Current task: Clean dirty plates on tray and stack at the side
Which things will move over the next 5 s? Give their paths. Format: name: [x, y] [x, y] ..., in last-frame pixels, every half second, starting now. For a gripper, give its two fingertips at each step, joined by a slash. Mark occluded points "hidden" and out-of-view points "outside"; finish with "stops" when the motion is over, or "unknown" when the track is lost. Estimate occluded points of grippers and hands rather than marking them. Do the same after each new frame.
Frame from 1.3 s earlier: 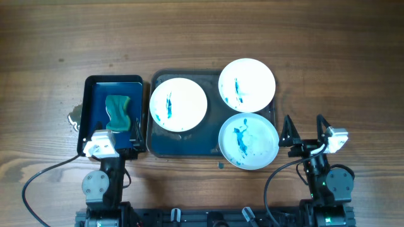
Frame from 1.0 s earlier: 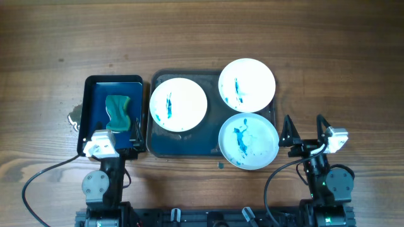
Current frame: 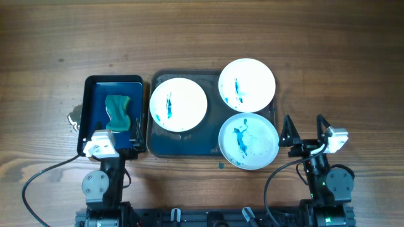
green sponge: [118, 113] [118, 113] [118, 113] [118, 113] [118, 113] [118, 113] [118, 113] [118, 114] [119, 115] [145, 98] [164, 95]
robot's left gripper: [101, 122]/[134, 120] [101, 122]/[134, 120] [89, 112]/[126, 107] [99, 97]/[133, 92] [98, 97]/[131, 89] [81, 104]/[113, 90] [89, 114]/[115, 102] [111, 115]/[127, 111] [119, 112]/[119, 112] [133, 90]/[133, 90] [165, 95]/[165, 95]
robot's right gripper: [287, 115]/[317, 114] [287, 116]/[317, 114] [286, 87]/[320, 85] [270, 69]/[299, 70] [212, 85]/[224, 87] [200, 99]/[206, 101] [203, 103]/[204, 103] [203, 103]/[203, 103] [203, 102]/[203, 102] [203, 104]/[203, 104] [203, 106]/[203, 106]

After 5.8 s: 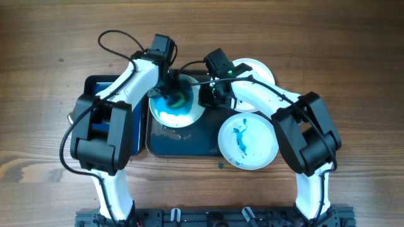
green sponge: [176, 95] [178, 112] [175, 104] [182, 92] [159, 83] [141, 79] stops
white plate: [177, 101] [177, 104] [176, 101] [177, 100] [177, 100] [190, 96] [195, 75] [229, 73] [272, 76] [310, 87] [310, 101]
robot's left gripper: [169, 92]/[169, 92] [184, 103]/[184, 103] [172, 105]/[172, 105] [171, 91]/[171, 91] [158, 78]/[158, 78] [135, 70]/[135, 70] stops
robot's right gripper: [202, 104]/[203, 104] [203, 104]/[203, 104] [202, 104]/[202, 104] [203, 103]/[203, 103] [201, 102]/[204, 103] [213, 99]/[213, 99] [220, 80]/[221, 80] [215, 81]/[215, 81] [246, 82]/[247, 82] [340, 104]/[341, 105] [324, 118]/[330, 124]

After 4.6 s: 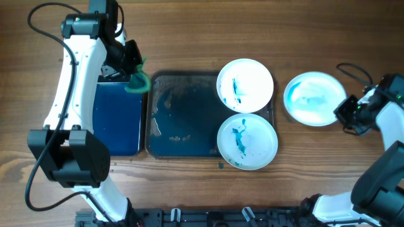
green sponge: [138, 79] [142, 78] [145, 77] [145, 77] [146, 77] [146, 77] [146, 77] [152, 82] [164, 94] [170, 104] [172, 111]
white plate: [315, 99] [309, 101] stops
pale blue plate: [247, 141] [247, 141] [247, 141] [246, 139] [242, 137] [195, 114] [182, 114] [177, 105] [176, 103] [175, 106] [174, 109]
robot's left gripper: [135, 70]/[135, 70] [135, 69]/[135, 69] [144, 69]/[144, 69] [144, 69]/[144, 69] [144, 69]/[144, 69] [144, 69]/[144, 69] [144, 69]/[144, 69] [149, 68]/[149, 68] [167, 93]/[167, 93] [194, 98]/[194, 98] [166, 98]/[166, 98]
robot's right gripper: [338, 114]/[338, 114] [327, 110]/[335, 118] [280, 135]/[286, 138] [273, 137]/[279, 139] [273, 142]/[273, 142] [224, 110]/[224, 110] [209, 110]/[209, 110] [202, 106]/[203, 107] stops

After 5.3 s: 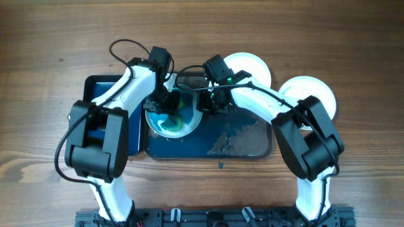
green sponge: [173, 116] [177, 114] [181, 107] [175, 96] [145, 80] [121, 73] [121, 74] [121, 77] stops
pale blue plate: [174, 111] [174, 107] [174, 105] [174, 104] [178, 101] [186, 83] [205, 67] [259, 69] [306, 72] [303, 84] [300, 96]
robot's left gripper: [173, 114]/[173, 114] [179, 95]/[179, 95] [184, 104]/[184, 104] [156, 96]/[156, 96] [131, 64]/[131, 64] [113, 63]/[113, 63] [114, 65]/[114, 65] [114, 68]/[114, 68] stops
robot's right gripper: [199, 108]/[200, 108] [203, 103]/[203, 104] [200, 107]/[200, 107] [199, 107]/[200, 107] [206, 100]/[206, 100] [213, 84]/[213, 84] [209, 73]/[210, 73] [219, 94]/[219, 94] [351, 93]/[351, 93] [340, 117]/[340, 117] [321, 104]/[327, 110]

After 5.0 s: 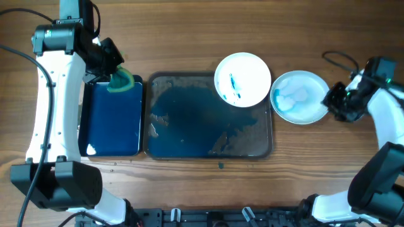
green sponge: [121, 79] [121, 79] [121, 79] [121, 79] [129, 79] [151, 82] [173, 98] [187, 109] [175, 99] [192, 107] [184, 102]
white plate: [243, 79] [243, 79] [230, 82] [214, 86] [198, 94] [186, 105] stops
robot's left gripper: [114, 68]/[114, 68] [114, 68]/[114, 68] [114, 68]/[114, 68] [114, 68]/[114, 68] [114, 68]/[114, 68] [157, 78]/[157, 78] [177, 97]/[177, 97] [196, 105]/[196, 105] [166, 96]/[166, 96] [199, 100]/[199, 100] [169, 95]/[169, 95]
robot's right gripper: [322, 101]/[328, 106] [282, 55]/[294, 58] [264, 69]/[270, 68] [264, 75]/[264, 75] [218, 100]/[218, 100] [213, 107]/[213, 107] stops

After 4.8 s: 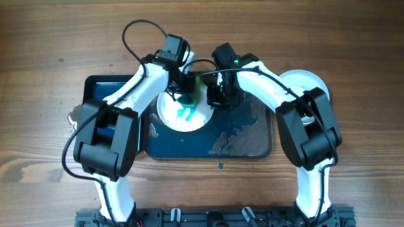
green sponge: [189, 94] [176, 113] [186, 96] [176, 112] [196, 102] [164, 90] [144, 87] [143, 91] stops
white plate: [186, 105] [185, 107] [184, 103] [185, 107] [186, 103] [184, 103] [193, 94] [210, 83] [221, 71] [225, 68] [255, 68]
robot's left gripper: [186, 88]/[186, 88] [179, 111]/[179, 111] [183, 90]/[183, 89] [175, 110]/[175, 110] [190, 95]/[190, 95] [148, 74]/[148, 74] [139, 78]/[139, 78] stops
robot's right gripper: [211, 107]/[212, 107] [211, 106]/[211, 106] [210, 105]/[211, 105] [211, 106]/[211, 106] [211, 105]/[212, 105] [209, 104]/[213, 104] [217, 100]/[218, 100] [240, 79]/[240, 79] [240, 70]/[241, 70] [245, 76]/[245, 76] [308, 74]/[309, 74]

